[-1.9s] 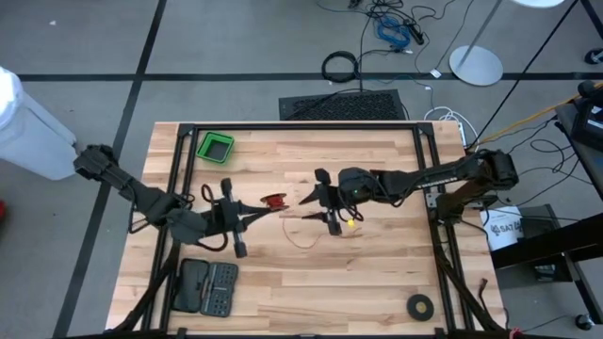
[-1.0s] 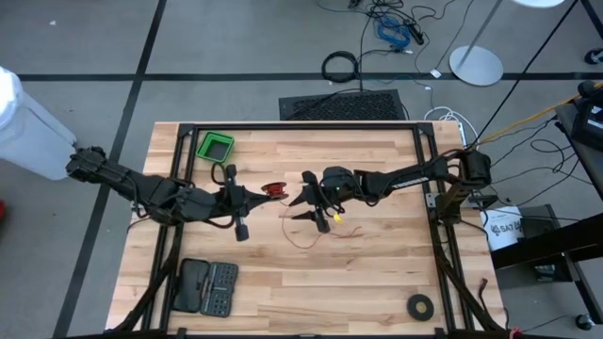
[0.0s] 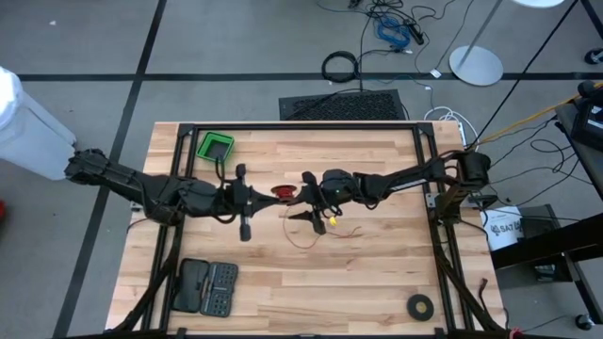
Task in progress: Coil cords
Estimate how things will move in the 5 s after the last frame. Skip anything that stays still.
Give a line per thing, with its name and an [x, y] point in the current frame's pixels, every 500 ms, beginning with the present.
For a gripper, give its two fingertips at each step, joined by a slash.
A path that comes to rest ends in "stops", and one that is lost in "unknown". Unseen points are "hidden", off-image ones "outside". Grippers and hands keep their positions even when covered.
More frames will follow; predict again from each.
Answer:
spool of red wire: [285, 194] [285, 197] [284, 196] [283, 195] [283, 195] [282, 196] [280, 195] [279, 193] [283, 198] [295, 213] [302, 225]
thin red wire: [315, 235] [315, 235] [315, 235] [315, 234] [315, 234] [315, 234] [318, 228] [323, 219] [327, 218] [324, 221] [320, 225]
robot's left gripper: [278, 200]/[278, 200] [278, 202]/[278, 203] [278, 202]/[278, 203] [277, 202]/[277, 202] [277, 201]/[277, 202] [276, 202]/[276, 202] [275, 201]/[275, 201] [275, 198]/[275, 198] [276, 200]/[276, 201] [284, 217]/[284, 217] [296, 226]/[296, 226]
robot's right gripper: [289, 217]/[288, 206] [291, 209]/[290, 198] [287, 210]/[286, 204] [290, 211]/[290, 210] [293, 212]/[292, 211] [297, 213]/[297, 213] [316, 208]/[316, 208] [323, 205]/[323, 205] [320, 197]/[320, 197] [314, 191]/[314, 191] [308, 201]/[308, 201]

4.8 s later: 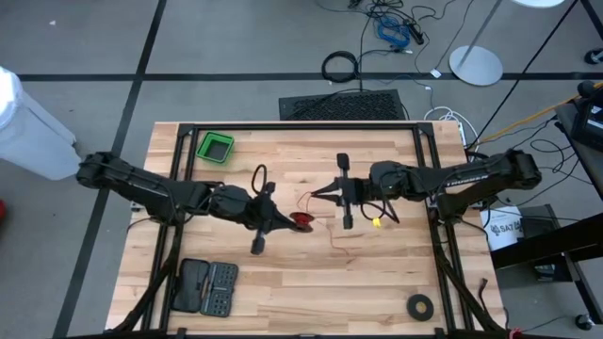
spool of red wire: [301, 221] [303, 230] [307, 238] [311, 243] [311, 238] [306, 227] [295, 219] [287, 215] stops
thin red wire: [322, 222] [316, 229] [315, 234] [316, 238] [314, 238] [310, 236] [308, 238] [298, 235] stops
robot's left gripper: [294, 225]/[294, 225] [295, 233]/[295, 233] [297, 240]/[297, 240] [301, 245]/[301, 245] [303, 240]/[303, 240] [297, 226]/[297, 226] [286, 224]/[286, 224] [278, 219]/[278, 219] stops
robot's right gripper: [311, 195]/[311, 195] [302, 208]/[302, 208] [296, 222]/[296, 222] [298, 227]/[298, 227] [300, 231]/[300, 231] [303, 230]/[303, 230] [304, 227]/[303, 225] [305, 226]/[304, 221] [283, 242]/[282, 232] [279, 241]/[279, 230] [277, 240]/[277, 230]

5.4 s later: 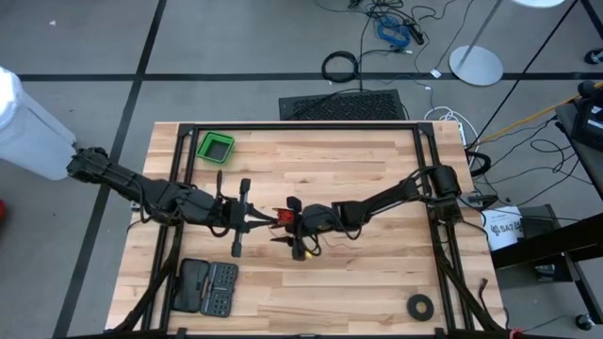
spool of red wire: [285, 217] [285, 216] [284, 216] [284, 216] [284, 216] [283, 219] [279, 232] stops
thin red wire: [301, 238] [301, 238] [303, 238] [304, 238] [303, 239] [301, 240] [298, 244] [293, 247] stops
robot's left gripper: [277, 221]/[277, 222] [277, 220]/[277, 220] [276, 221]/[276, 221] [276, 221]/[276, 221] [276, 221]/[276, 221] [275, 222]/[275, 222] [270, 238]/[270, 238] stops
robot's right gripper: [272, 238]/[271, 228] [280, 237]/[280, 237] [286, 235]/[286, 235] [284, 235]/[284, 235] [278, 238]/[278, 232] [285, 240]/[285, 233] [278, 255]/[277, 248] [275, 256]/[274, 246] [278, 255]/[277, 249] [286, 254]/[285, 246] [286, 247]/[286, 239]

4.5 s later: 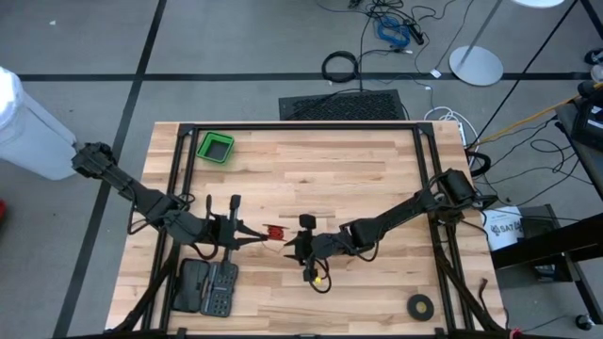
spool of red wire: [275, 233] [276, 231] [278, 230] [277, 231] [277, 232] [277, 232] [276, 234] [272, 245] [275, 245] [278, 245] [283, 252]
robot's left gripper: [267, 238]/[267, 239] [268, 237]/[268, 237] [269, 236]/[269, 236] [269, 236]/[269, 236] [268, 237]/[268, 237] [269, 237]/[269, 237] [267, 241]/[267, 241] [262, 249]/[262, 249] [263, 246]/[263, 246] [268, 242]/[268, 242] [274, 259]/[274, 259]
robot's right gripper: [286, 254]/[285, 246] [286, 247]/[286, 239] [281, 248]/[281, 240] [280, 256]/[279, 246] [278, 257]/[278, 248] [275, 253]/[275, 246] [281, 252]/[281, 251] [309, 253]/[309, 253] [325, 256]/[325, 256] [317, 249]/[317, 249] [297, 239]/[297, 239]

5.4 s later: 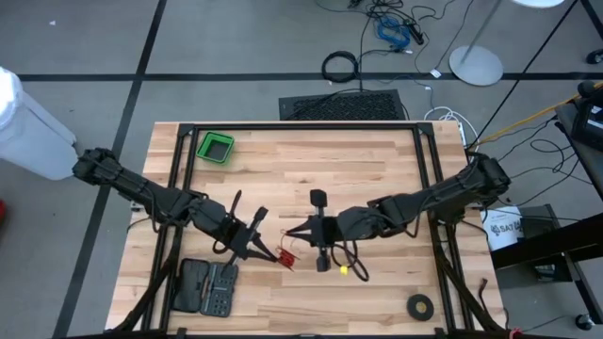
spool of red wire: [286, 259] [285, 266] [285, 258] [285, 250] [286, 244] [286, 242] [287, 241] [287, 242] [285, 248] [280, 247] [279, 246]
thin red wire: [286, 244] [284, 253] [291, 250] [299, 247] [304, 242] [300, 234] [296, 236] [297, 231] [301, 240] [286, 251] [283, 255]
robot's left gripper: [276, 260]/[276, 261] [276, 266]/[276, 266] [276, 261]/[276, 261] [279, 247]/[278, 248] [277, 247]/[277, 247] [277, 247]/[277, 247] [277, 247]/[277, 247] [277, 248]/[277, 248] [276, 252]/[276, 252] [270, 250]/[270, 251] [269, 249]/[269, 249]
robot's right gripper: [288, 233]/[288, 233] [278, 241]/[278, 241] [291, 254]/[291, 254] [301, 258]/[301, 258] [306, 251]/[306, 251] [304, 240]/[304, 240] [298, 234]/[298, 234] [296, 233]/[296, 233] [301, 234]/[300, 229] [313, 235]/[312, 230] [314, 249]/[314, 244]

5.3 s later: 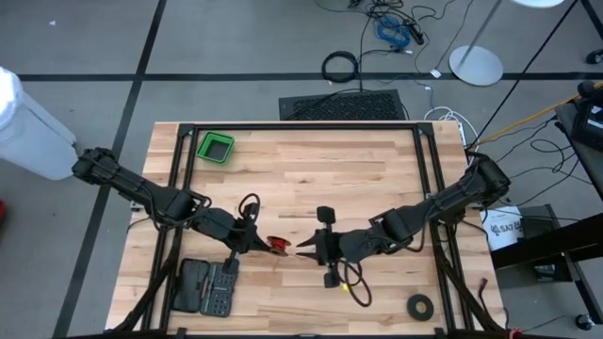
spool of red wire: [278, 246] [279, 244] [280, 243] [279, 242] [282, 236] [286, 227] [287, 222] [285, 220] [286, 220] [288, 222] [289, 224]
thin red wire: [282, 257] [281, 256] [281, 255] [282, 254] [287, 251] [290, 247] stops
robot's left gripper: [269, 249]/[269, 249] [270, 247]/[270, 248] [272, 246]/[272, 246] [273, 245]/[273, 245] [277, 240]/[275, 249] [278, 227]/[277, 237] [278, 224]/[278, 234] [278, 224]/[279, 234] [277, 226]/[278, 234] [280, 228]/[280, 234] [288, 232]/[288, 238]
robot's right gripper: [298, 252]/[298, 247] [289, 241]/[290, 234] [287, 243]/[288, 230] [285, 239]/[286, 238] [288, 234]/[288, 234] [295, 224]/[295, 224] [295, 217]/[295, 217] stops

